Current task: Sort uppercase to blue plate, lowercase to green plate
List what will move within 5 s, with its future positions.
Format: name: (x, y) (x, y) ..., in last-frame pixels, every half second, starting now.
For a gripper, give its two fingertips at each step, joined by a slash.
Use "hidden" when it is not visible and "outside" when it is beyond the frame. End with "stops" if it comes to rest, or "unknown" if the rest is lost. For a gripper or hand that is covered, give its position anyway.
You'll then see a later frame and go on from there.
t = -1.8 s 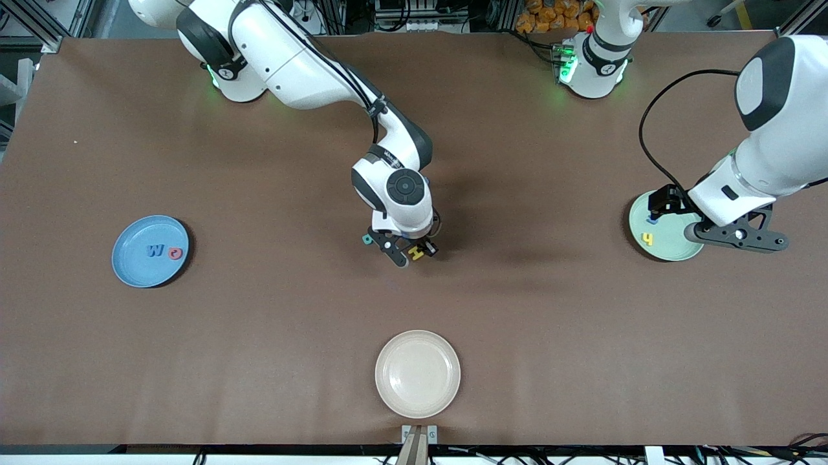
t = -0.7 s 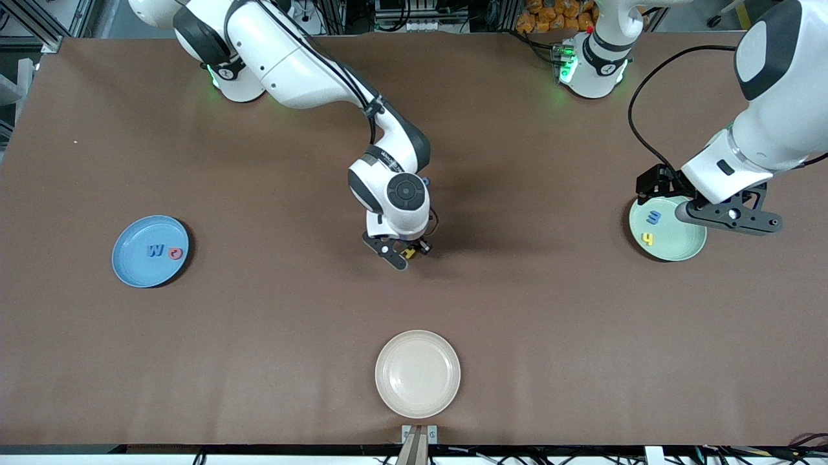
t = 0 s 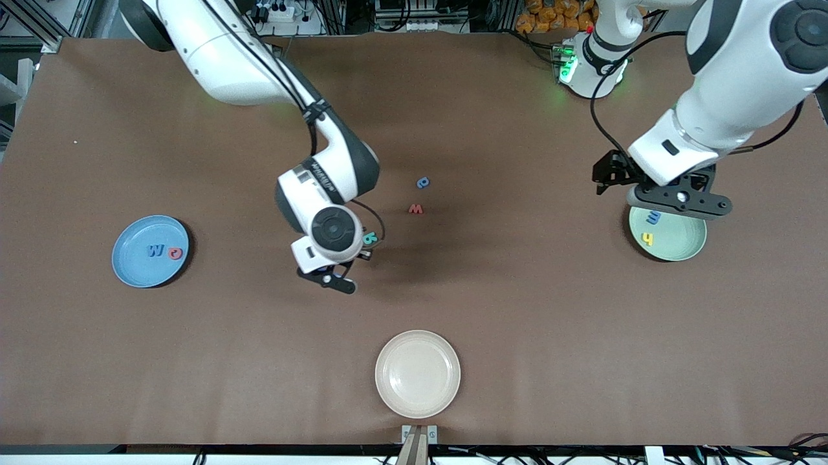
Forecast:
yellow letter H: hidden hidden (225, 284) (186, 271) (152, 259) (136, 255) (126, 253) (133, 257) stops
robot's left gripper: (600, 191)/(650, 201) (550, 180)/(599, 186) (499, 176)/(545, 179) (474, 180)/(518, 180) (443, 178)/(485, 175) (413, 186)/(451, 180) (397, 196)/(433, 193) (397, 204)/(430, 207) (399, 204)/(429, 211) (402, 204)/(429, 211) (406, 203)/(431, 208)
robot's right gripper: (342, 248)/(346, 249) (280, 262)/(285, 263) (213, 278)/(217, 277) (178, 265)/(182, 264) (141, 254)/(145, 252) (113, 246)/(117, 245) (118, 250)/(122, 248) (125, 254)/(128, 252) (121, 258)/(138, 249) (130, 255)/(151, 246) (132, 253)/(154, 245)

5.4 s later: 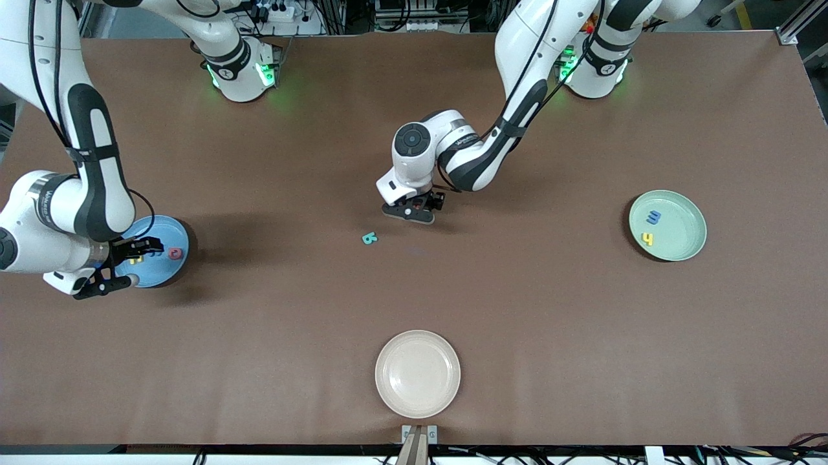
red letter w: hidden hidden hidden hidden hidden hidden (622, 273) (678, 262) (671, 240) (665, 229) (665, 229)
robot's left gripper: (404, 204)/(428, 209) (404, 206)/(426, 211) (408, 208)/(423, 211) (408, 210)/(420, 212) (425, 233)/(439, 234) (500, 266)/(516, 267) (615, 276)/(632, 280) (684, 258)/(699, 263) (659, 245)/(673, 250) (646, 245)/(680, 253) (616, 241)/(657, 248)
robot's right gripper: (139, 254)/(161, 248) (168, 249)/(191, 246) (222, 244)/(244, 244) (247, 245)/(270, 247) (286, 237)/(308, 241) (321, 228)/(342, 236) (342, 223)/(365, 236) (346, 225)/(374, 242) (351, 230)/(377, 247) (355, 235)/(380, 252) (354, 237)/(376, 254)

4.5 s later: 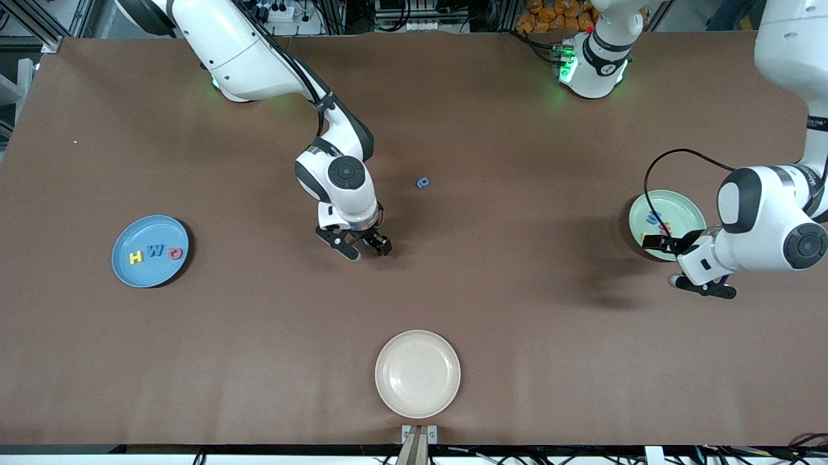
robot's left gripper: (645, 245)/(680, 253) (615, 241)/(656, 248) (564, 205)/(607, 217) (504, 172)/(546, 183) (482, 167)/(522, 175) (469, 167)/(506, 176) (461, 165)/(494, 181) (456, 166)/(483, 189) (422, 156)/(447, 180) (412, 165)/(435, 187) (413, 169)/(433, 189)
robot's right gripper: (355, 235)/(380, 252) (354, 237)/(377, 254) (357, 237)/(376, 252) (363, 239)/(377, 249) (369, 240)/(377, 246) (369, 240)/(377, 246) (357, 240)/(366, 245) (327, 252)/(337, 256) (279, 262)/(290, 265) (224, 274)/(235, 274) (177, 276)/(189, 274)

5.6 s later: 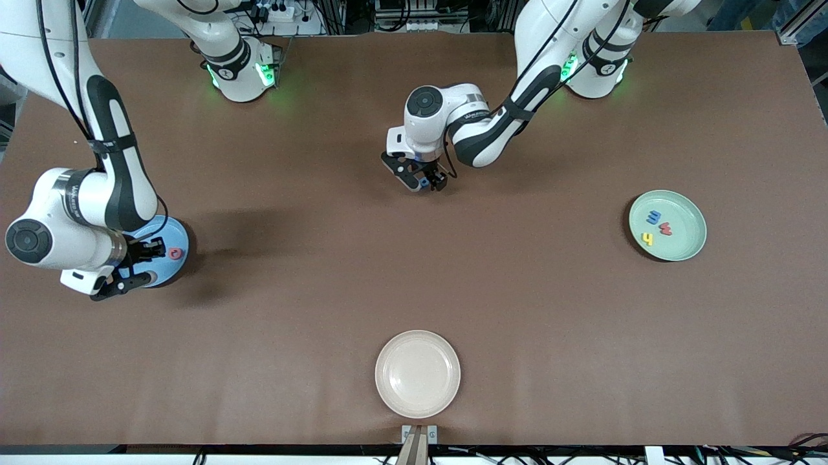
small blue letter: (423, 182) (423, 182) hidden hidden hidden hidden hidden hidden hidden (683, 235) (671, 223)
robot's left gripper: (414, 169)/(432, 187) (416, 172)/(433, 187) (415, 175)/(430, 188) (416, 179)/(428, 189) (419, 182)/(426, 188) (425, 192)/(432, 197) (473, 223)/(482, 228) (536, 236)/(547, 239) (610, 250)/(622, 251) (680, 245)/(691, 247) (671, 228)/(681, 230)
robot's right gripper: (150, 257)/(161, 253) (156, 244)/(166, 240) (150, 236)/(160, 232) (150, 236)/(166, 229) (151, 238)/(172, 231) (148, 241)/(174, 236) (120, 238)/(160, 233) (82, 231)/(133, 225) (53, 211)/(109, 207) (48, 209)/(103, 208) (28, 205)/(82, 206)

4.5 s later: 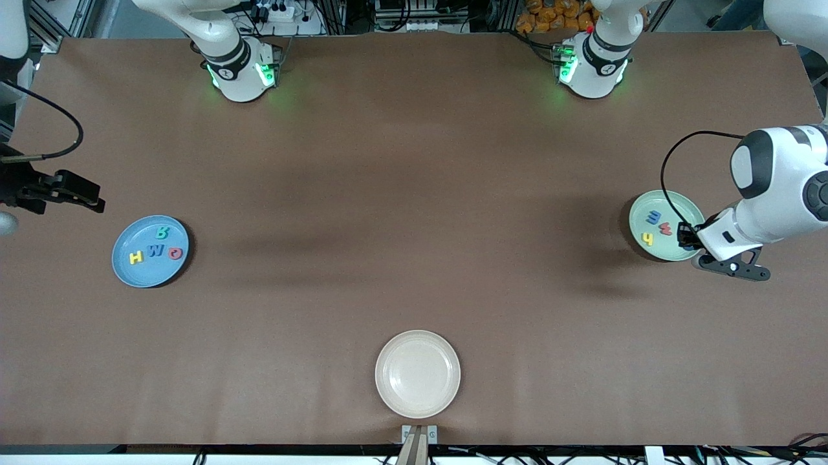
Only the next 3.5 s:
small blue letter: (683, 235) (671, 224) (662, 228) (656, 231) stops
robot's left gripper: (681, 244)/(692, 247) (670, 228)/(680, 230) (661, 224)/(676, 228) (669, 230)/(706, 238) (691, 239)/(738, 250) (703, 209)/(761, 224) (723, 176)/(780, 181) (741, 155)/(802, 157)
robot's right gripper: (48, 209)/(102, 208) (28, 205)/(81, 206) (15, 202)/(68, 205) (16, 202)/(69, 205) (17, 202)/(70, 204) (22, 203)/(76, 204) (28, 202)/(80, 204) (33, 198)/(84, 200)

